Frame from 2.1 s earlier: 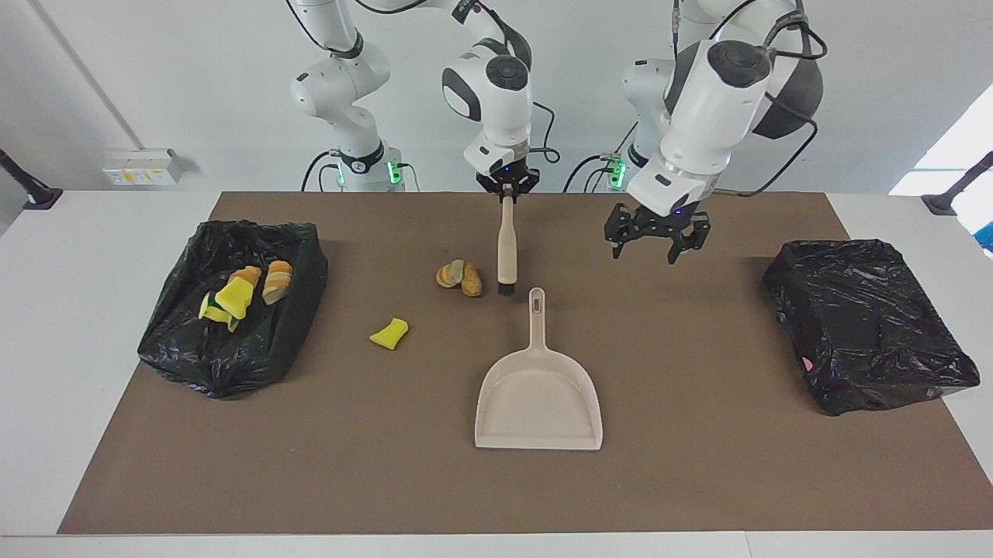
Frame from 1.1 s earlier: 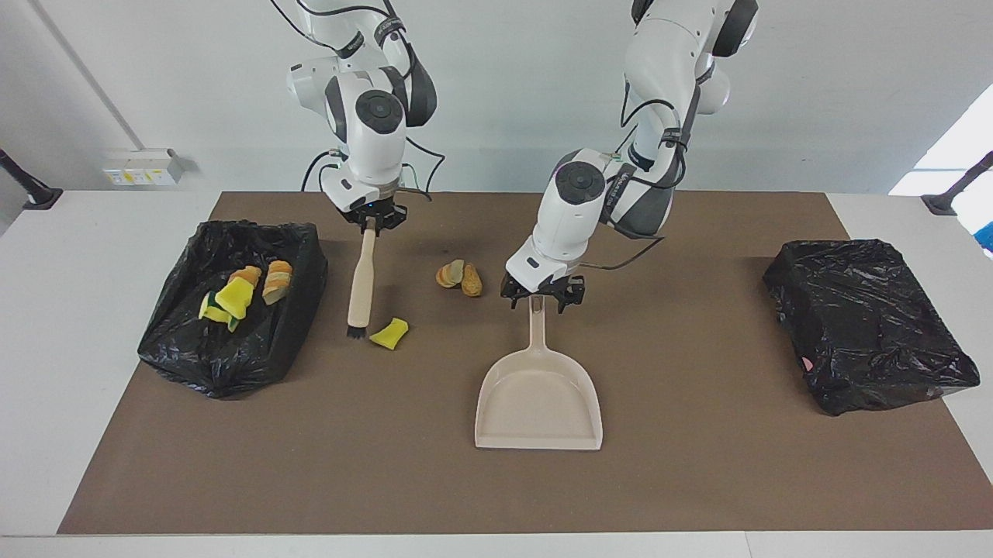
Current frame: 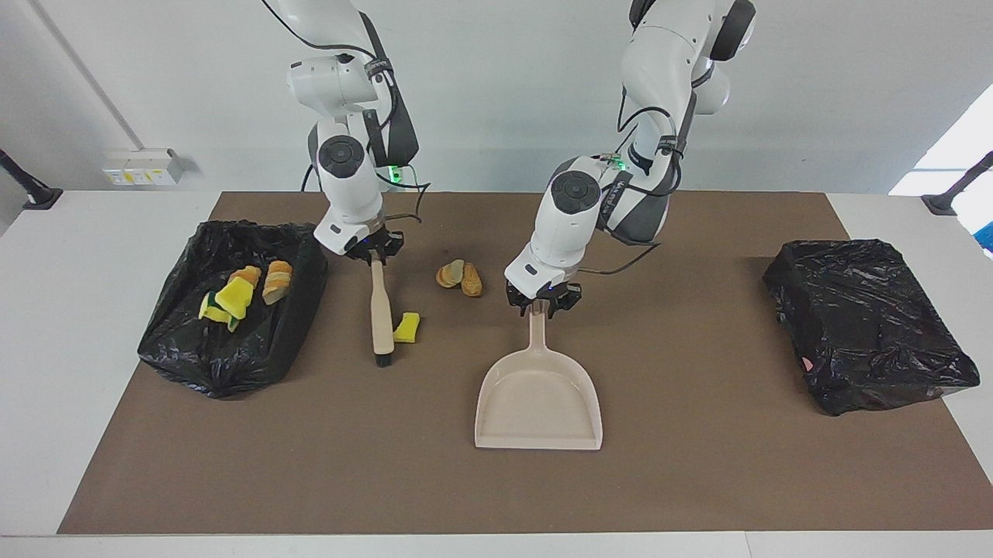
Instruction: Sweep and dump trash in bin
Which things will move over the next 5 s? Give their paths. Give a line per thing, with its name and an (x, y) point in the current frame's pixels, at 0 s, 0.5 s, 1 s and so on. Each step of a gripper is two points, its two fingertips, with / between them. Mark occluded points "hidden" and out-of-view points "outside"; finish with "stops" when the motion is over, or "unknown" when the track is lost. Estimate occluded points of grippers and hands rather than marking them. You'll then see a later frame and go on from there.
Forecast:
beige hand brush: (380, 310) (427, 299) (434, 290) (422, 288) (415, 283) (421, 277) (446, 278) (487, 274) (541, 251) (522, 246) (506, 238)
beige dustpan: (538, 391) (546, 389) (577, 354) (603, 309) (603, 290) (588, 277) (573, 273) (569, 275) (569, 276) (581, 283) (610, 293)
yellow sponge piece: (407, 329) (450, 313) (460, 310) (459, 310) (459, 310) (459, 310) (472, 313) (512, 308) (576, 279) (590, 286) (621, 296)
pale bread piece: (450, 274) (450, 274) (450, 274) (450, 274) (450, 274) (451, 274) (464, 272) (505, 269) (557, 254) (576, 263) (608, 273)
golden-brown bread piece: (472, 281) (472, 281) (472, 281) (472, 281) (472, 281) (472, 281) (484, 279) (521, 271) (574, 254) (578, 259) (598, 268)
robot's left gripper: (525, 314)/(544, 315) (548, 310)/(563, 312) (605, 280)/(619, 286) (666, 236)/(677, 247) (661, 231)/(670, 241) (651, 231)/(658, 242) (638, 237)/(643, 248) (635, 239)/(640, 249) (634, 241)/(640, 252) (637, 244)/(643, 254) (672, 248)/(681, 258)
robot's right gripper: (375, 263)/(386, 262) (424, 252)/(435, 249) (426, 238)/(437, 235) (409, 240)/(421, 238) (403, 232)/(414, 230) (414, 227)/(424, 225) (431, 232)/(442, 231) (463, 236)/(473, 234) (516, 214)/(526, 210) (529, 202)/(540, 199) (489, 192)/(501, 190)

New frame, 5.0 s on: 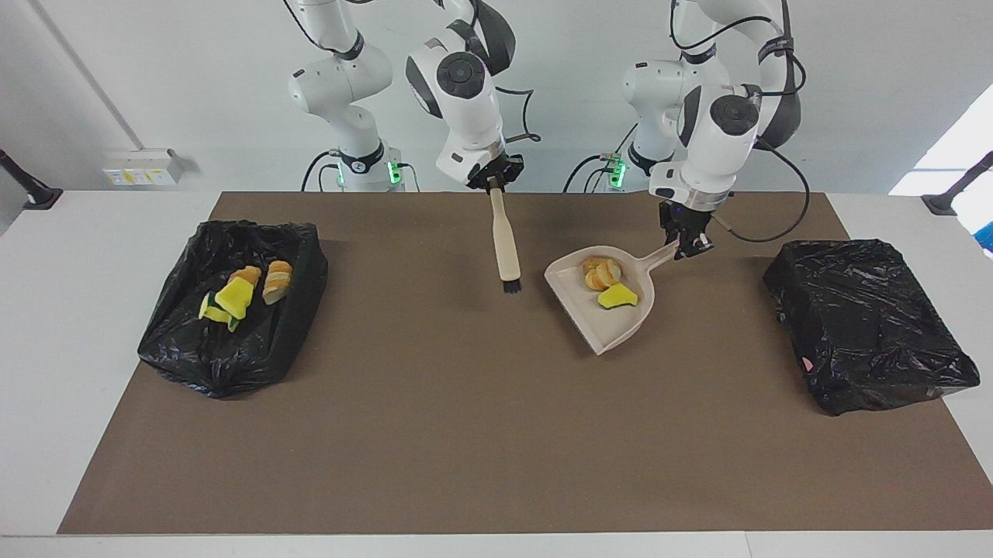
beige hand brush: (504, 239) (532, 229) (540, 231) stops
beige dustpan: (607, 293) (668, 294) (775, 284) (858, 274) (900, 271) (922, 270) (935, 276) (949, 277) (957, 270) (947, 260) (904, 242)
yellow sponge piece: (618, 296) (680, 297) (785, 285) (868, 274) (912, 271) (929, 268) (921, 279) (914, 285) (910, 316) (909, 324) (909, 324)
pale bread piece: (605, 273) (663, 276) (761, 266) (843, 254) (886, 252) (895, 253) (867, 296) (856, 312) stops
golden-brown bread piece: (596, 268) (649, 269) (743, 257) (822, 246) (865, 244) (885, 242) (837, 275) (815, 284) stops
robot's left gripper: (669, 248)/(678, 258) (724, 238)/(736, 247) (807, 218)/(821, 227) (902, 204)/(919, 213) (962, 204)/(981, 212) outside outside outside outside outside outside
robot's right gripper: (489, 193)/(500, 190) (514, 185)/(526, 184) (535, 190)/(545, 190) (527, 192)/(543, 192) (514, 183)/(551, 183) (481, 176)/(523, 174) (414, 182)/(462, 171) (336, 199)/(388, 184) (276, 204)/(332, 195) (225, 204)/(281, 203) (224, 197)/(277, 201)

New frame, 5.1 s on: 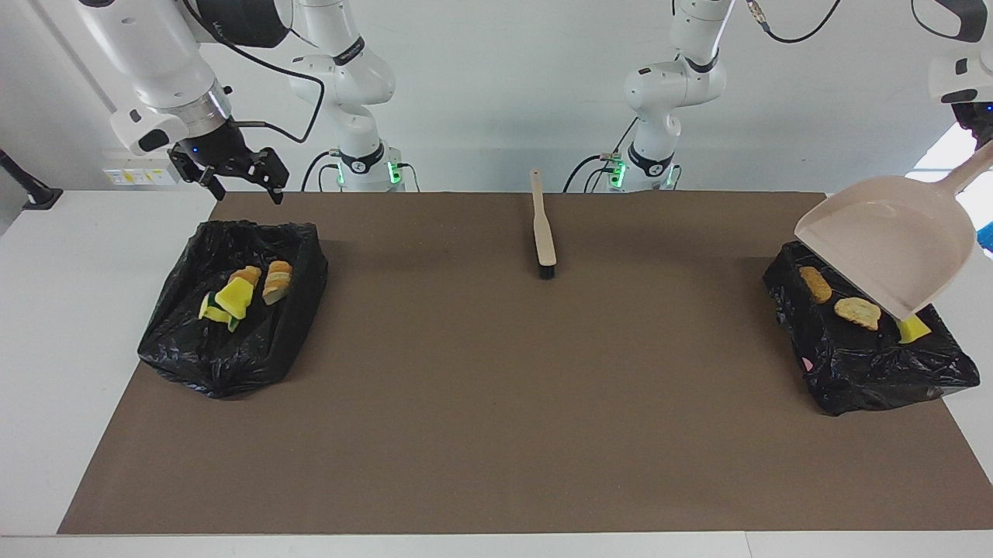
beige dustpan: (892, 237) (862, 256) (762, 280) (670, 324) (583, 351) (562, 369) (553, 373) stops
robot's left gripper: (984, 150)/outside (888, 163)/(911, 168) (760, 188)/(779, 192) (647, 238)/(663, 239) (564, 282)/(579, 285) (552, 298)/(566, 301) (544, 296)/(558, 297) (540, 298)/(554, 299) (536, 300)/(559, 301) (543, 304)/(585, 305) (607, 310)/(649, 309)

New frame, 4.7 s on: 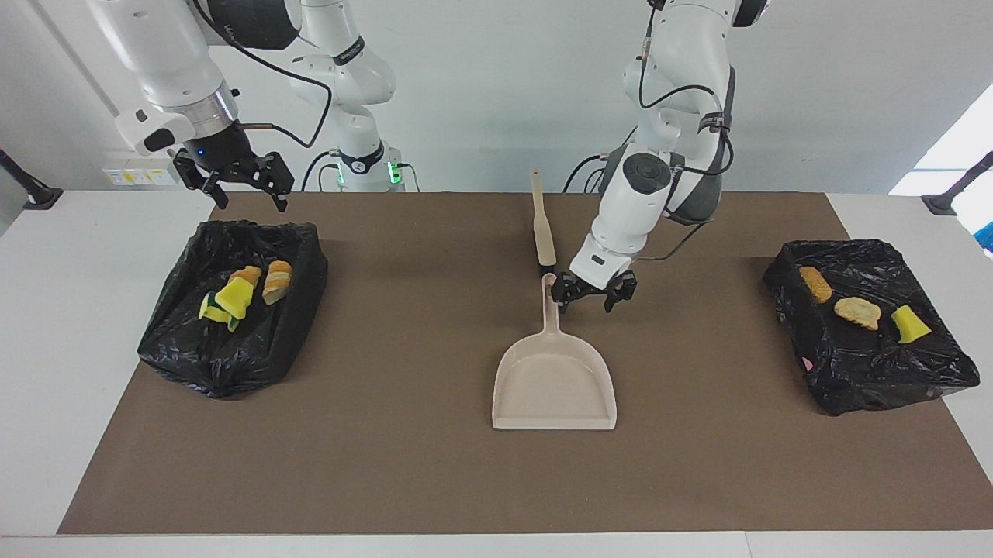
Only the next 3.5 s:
robot's left gripper: (562, 311)/(603, 310) (634, 305)/(678, 305) (700, 281)/(745, 284) (739, 253)/(787, 257) (777, 202)/(829, 206) (791, 173)/(847, 175) (787, 170)/(844, 172) (770, 173)/(825, 173)

